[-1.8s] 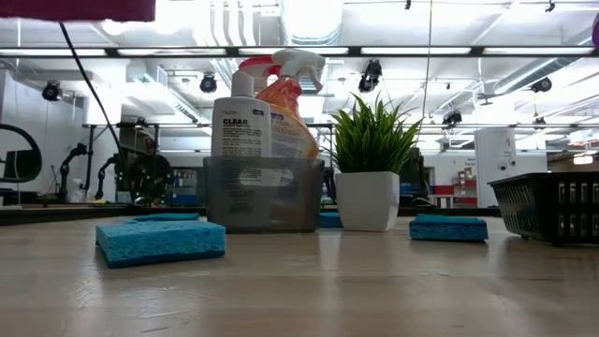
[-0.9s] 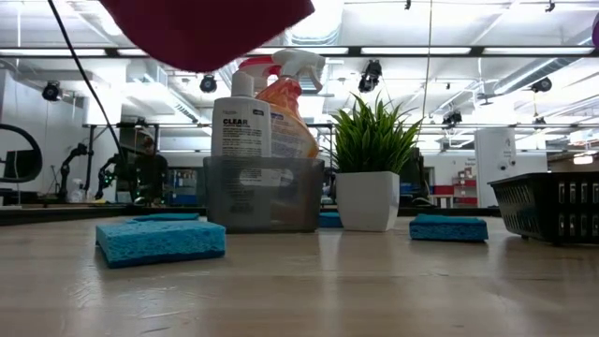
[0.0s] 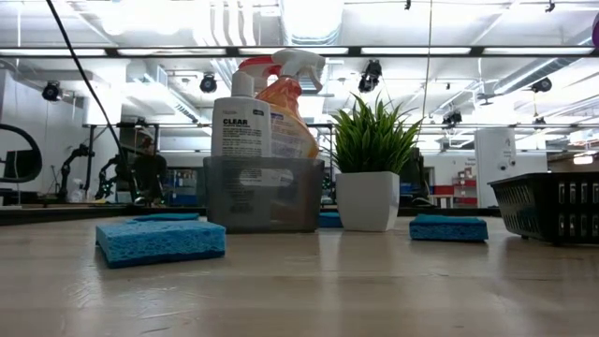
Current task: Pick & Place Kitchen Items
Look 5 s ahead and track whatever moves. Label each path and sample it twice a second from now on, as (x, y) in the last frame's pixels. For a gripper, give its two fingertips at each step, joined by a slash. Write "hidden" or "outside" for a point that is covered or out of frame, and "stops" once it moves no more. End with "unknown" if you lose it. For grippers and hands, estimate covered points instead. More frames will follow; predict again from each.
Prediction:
blue sponge: (160, 242) (160, 242) (160, 242) (160, 242) (160, 242) (160, 242) (160, 242) (160, 242) (162, 242) (169, 240) (181, 207)
robot's left gripper: outside outside outside outside outside outside outside (123, 104)/(98, 99) (155, 191)/(84, 223) (165, 220)/(128, 246) (151, 225)/(150, 225)

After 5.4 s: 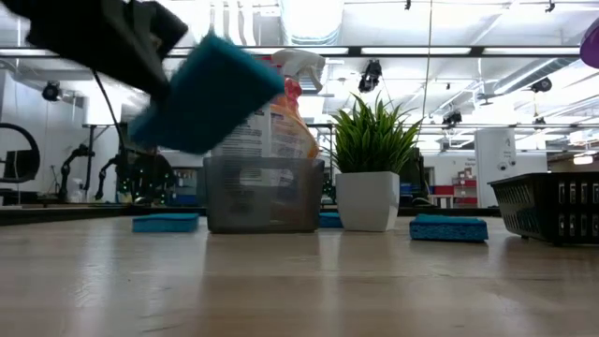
blue sponge: (205, 95) (209, 63) (211, 61) (212, 62) (198, 60) (145, 51) hidden (408, 3) (519, 45) (573, 80) (593, 117)
robot's left gripper: (179, 102)/(179, 102) (181, 64)/(181, 64) (183, 62)/(183, 62) (182, 65)/(182, 65) (160, 54)/(159, 54) outside outside (151, 1)/outside (170, 37)/(161, 31) (177, 41)/(169, 36) (177, 41)/(169, 36)
robot's right gripper: outside (346, 6)/(318, 2) (260, 37)/(252, 24) (247, 47)/(248, 38) (246, 43)/(246, 43) (194, 18)/(194, 18) outside outside (543, 26)/(543, 26) outside outside

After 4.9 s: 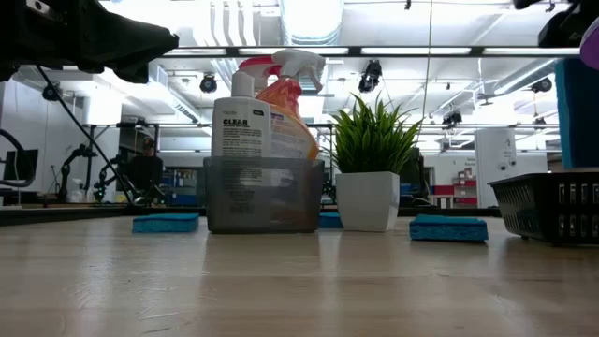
blue sponge: (593, 112) (590, 136) (590, 175) (590, 198) (592, 175) (587, 169) (576, 212) stops
robot's left gripper: (177, 41)/(169, 36) (177, 42)/(169, 38) (177, 43)/(169, 38) (177, 46)/(170, 42) (177, 48)/(170, 43) (178, 49)/(170, 45) (178, 53)/(170, 49) (177, 57)/(170, 52) (144, 149)/(141, 149) (142, 207)/(138, 212) (167, 198)/(158, 214)
robot's right gripper: outside outside outside outside outside (597, 125)/(530, 133) (527, 122)/(464, 119) (382, 18)/(355, 36) outside outside outside

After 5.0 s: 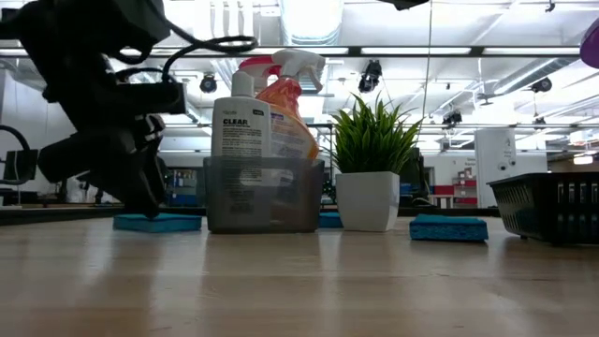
blue sponge: (157, 223) (156, 221) (140, 224) (130, 226) (132, 225) (135, 223) (152, 188) (189, 103) (226, 18) hidden hidden
robot's left gripper: (167, 198)/(158, 214) (154, 212)/(133, 236) (95, 236)/(59, 237) (100, 198)/(80, 198) (115, 210)/(66, 233) (111, 221)/(97, 229) (66, 234)/(66, 234) (43, 120)/(43, 120) outside outside outside

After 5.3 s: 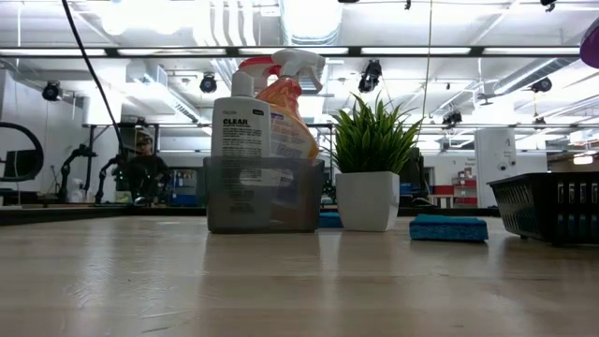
blue sponge: hidden hidden hidden hidden (474, 25) (562, 73) (597, 100) (597, 114) (597, 127) (567, 148) (516, 174)
robot's left gripper: outside outside outside outside (188, 67)/(175, 61) (193, 79)/(182, 77) (196, 89)/(186, 88) (196, 90)/(186, 89) (195, 95)/(184, 95) (194, 96)/(184, 95) (193, 100)/(183, 101)
robot's right gripper: outside outside outside outside (494, 2)/(494, 3) (588, 22)/(588, 23) outside outside outside (597, 114)/(562, 125) (587, 113)/(510, 130)

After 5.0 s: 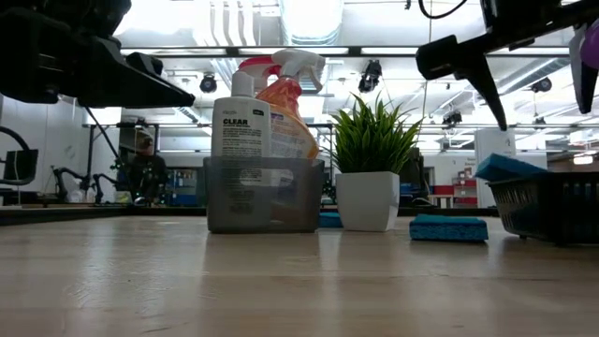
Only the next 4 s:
blue sponge: (516, 174) (516, 174) (516, 174) (516, 174) (544, 174) (548, 174) (567, 173) stops
black plastic basket: (558, 209) (558, 209) (558, 209) (558, 209) (573, 208) (577, 208) (588, 208) (593, 208) (593, 208)
robot's right gripper: (587, 113)/(510, 130) (558, 124)/(488, 135) (512, 133)/(464, 136) (477, 154)/(476, 154) (525, 160)/(525, 160) (514, 162)/(513, 162) (545, 158)/(545, 158) (464, 141)/(464, 141) (391, 130)/(373, 130)

